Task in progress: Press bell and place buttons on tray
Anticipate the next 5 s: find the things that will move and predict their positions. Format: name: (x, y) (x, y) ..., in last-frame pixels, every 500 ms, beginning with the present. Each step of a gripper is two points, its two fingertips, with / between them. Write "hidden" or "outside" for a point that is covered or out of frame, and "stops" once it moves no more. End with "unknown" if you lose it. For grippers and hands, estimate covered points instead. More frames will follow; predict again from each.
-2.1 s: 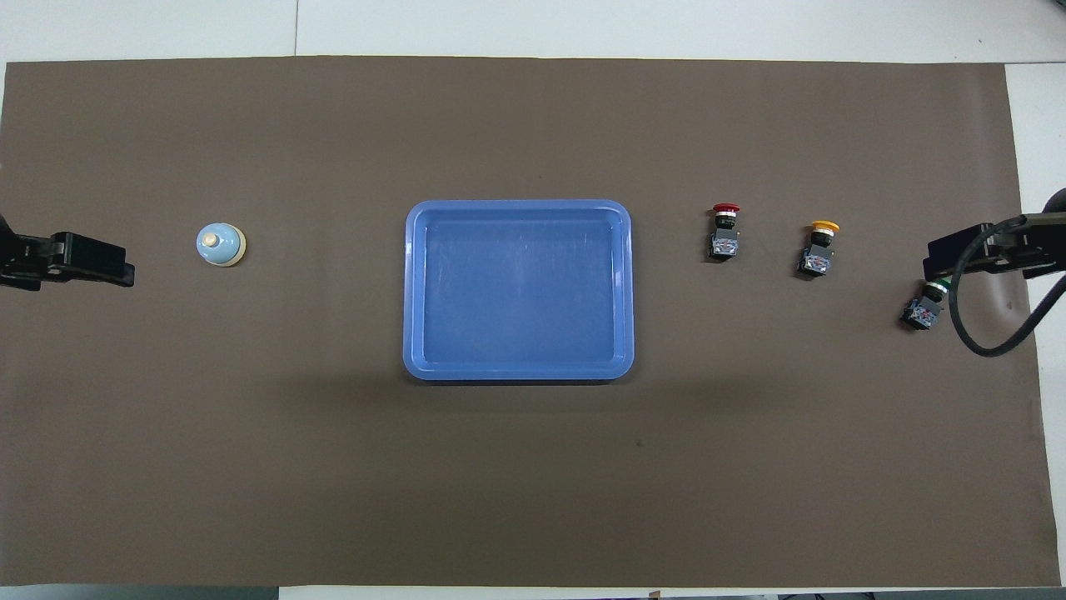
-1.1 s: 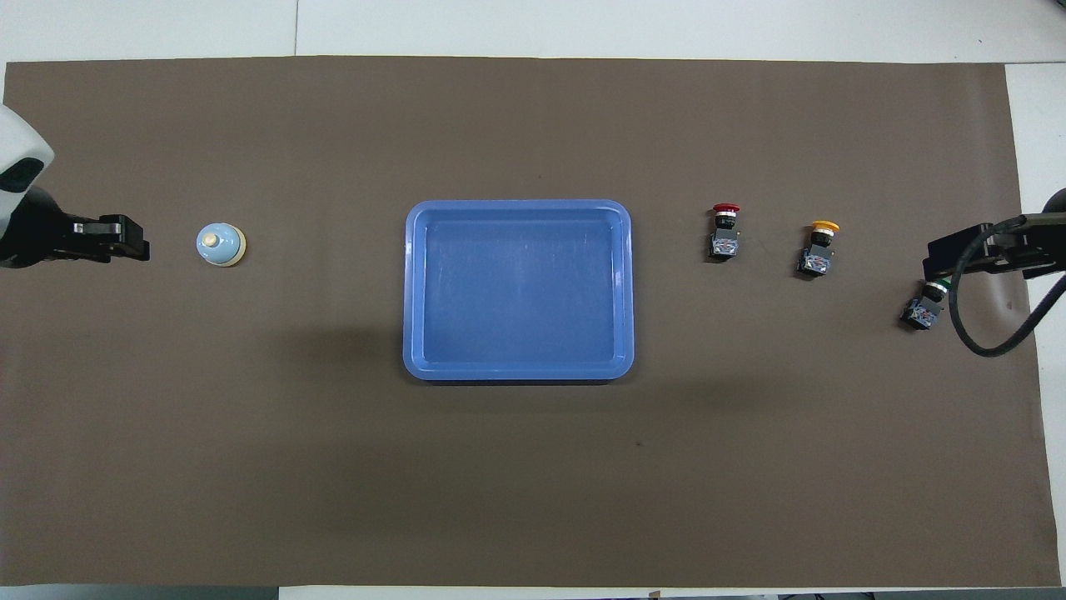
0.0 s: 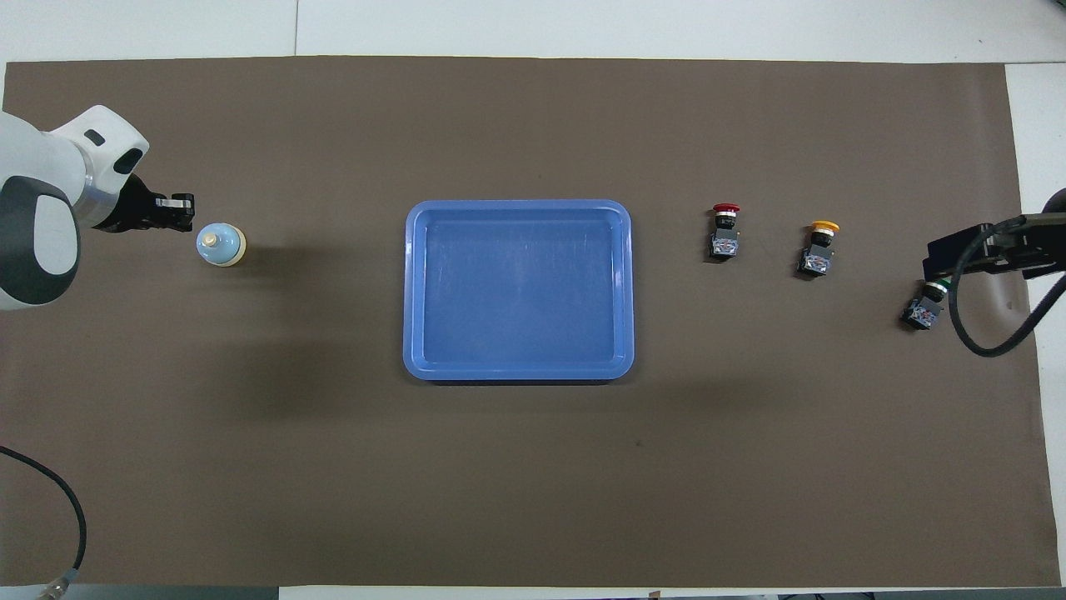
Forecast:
robot's left gripper: (179, 225)/(178, 225) (199, 235)/(199, 235) (196, 236)/(195, 236) (133, 231)/(79, 237) (105, 264)/(15, 272) (104, 268)/(13, 276) (113, 272)/(23, 278) (116, 283)/(26, 289) (116, 286)/(26, 293) (106, 286)/(15, 293) (106, 286)/(15, 293)
robot's right gripper: (1025, 268)/(932, 270) (1024, 268)/(932, 270) (1024, 268)/(932, 270) (1024, 268)/(932, 270) (1025, 271)/(932, 273) (985, 258)/(896, 261) (839, 231)/(767, 227) (785, 223)/(723, 217) (759, 223)/(701, 218) (749, 228)/(693, 225) (727, 237)/(702, 236)

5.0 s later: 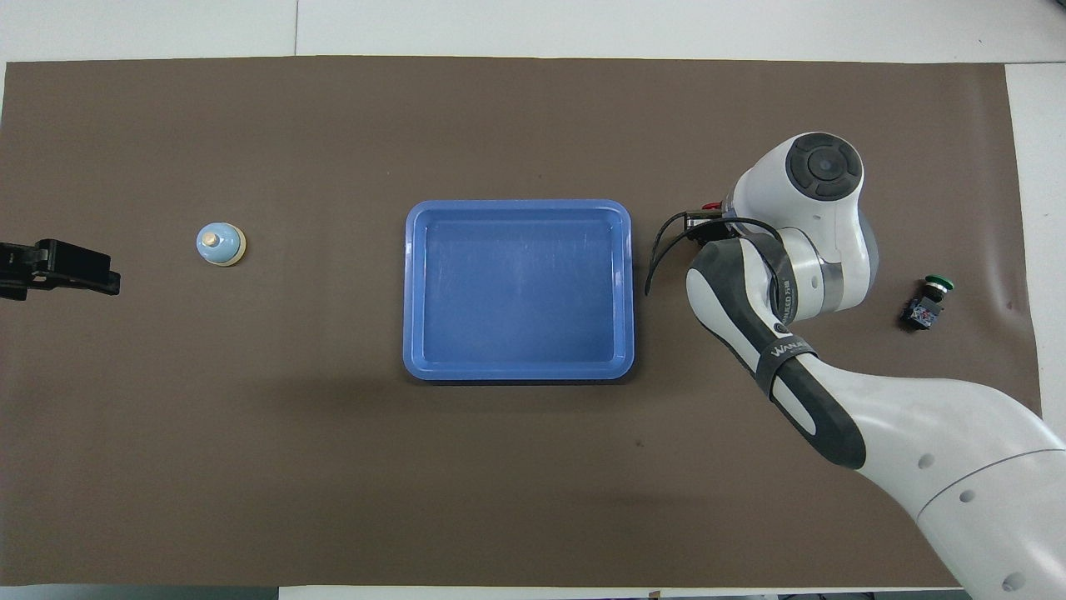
red push button: (715, 230) (713, 228) hidden hidden hidden hidden (578, 277) stops
robot's right gripper: (727, 237)/(702, 236) (723, 231)/(697, 230) (659, 229)/(631, 223) (599, 260)/(572, 254) (591, 283)/(566, 278) (610, 290)/(553, 276) (741, 236)/(679, 213) (851, 238)/(790, 215) (842, 256)/(787, 234) (838, 263)/(788, 241) (820, 259)/(797, 250)

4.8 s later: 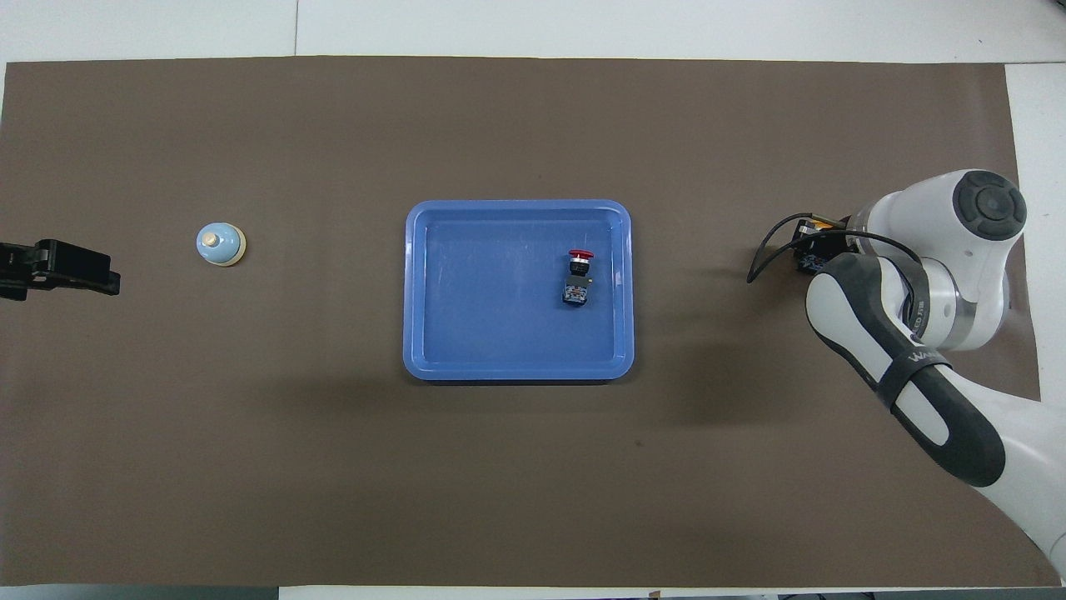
yellow push button: (816, 245) (806, 237) hidden hidden hidden hidden (520, 302) stops
robot's right gripper: (823, 260)/(797, 250) (805, 247)/(781, 239) (693, 234)/(665, 228) (562, 284)/(535, 276) (533, 304)/(508, 297) (539, 317)/(499, 305) (589, 285)/(531, 259) (815, 217)/(750, 188) (963, 239)/(896, 216) (970, 289)/(911, 262) (954, 310)/(899, 283)

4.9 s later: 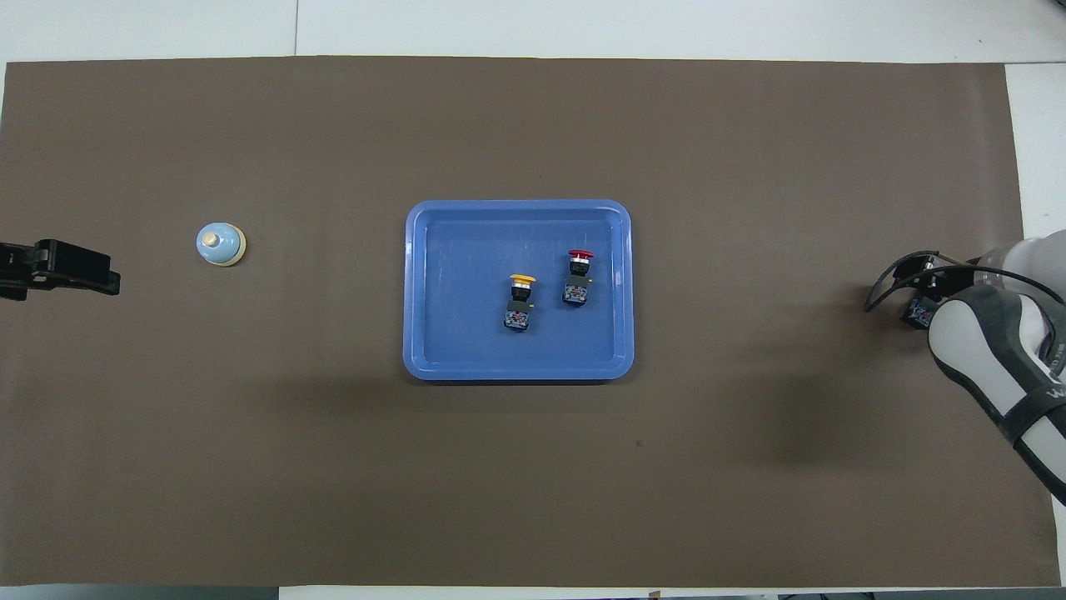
green push button: (926, 303) (922, 300) (917, 297) (836, 253) hidden hidden hidden hidden hidden (465, 303) (465, 303)
robot's right gripper: (955, 309)/(899, 282) (935, 314)/(898, 296) (924, 310)/(901, 298) (860, 260)/(832, 252) (675, 257)/(646, 248) (513, 293)/(486, 288) (485, 307)/(460, 304) (481, 309)/(452, 307) (511, 293)/(449, 285) (660, 222)/(589, 207) (858, 188)/(776, 187)

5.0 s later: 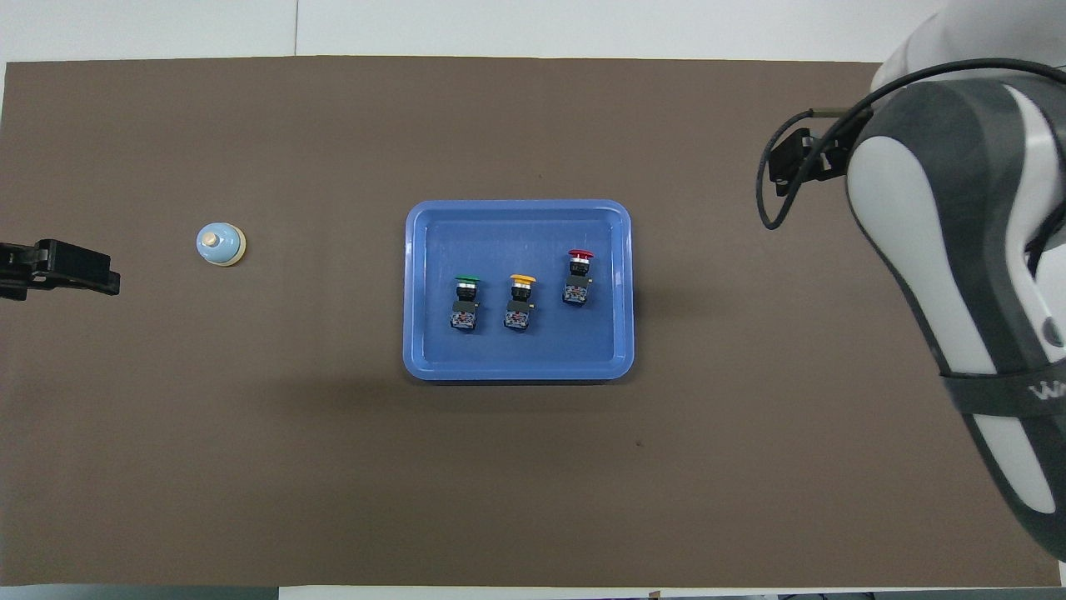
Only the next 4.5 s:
robot's left gripper: (106, 286)/(15, 293) (103, 258)/(25, 264) (146, 210)/(145, 211) (184, 212)/(183, 212) (192, 224)/(192, 224) (200, 237)/(199, 237) (158, 230)/(158, 230) (96, 264)/(49, 268) (100, 289)/(7, 296) (95, 284)/(1, 291)
robot's right gripper: (862, 188)/(780, 186) (1000, 233)/(906, 231) (1038, 268)/(943, 261) (1031, 267)/(936, 262) (1043, 267)/(945, 262) stops

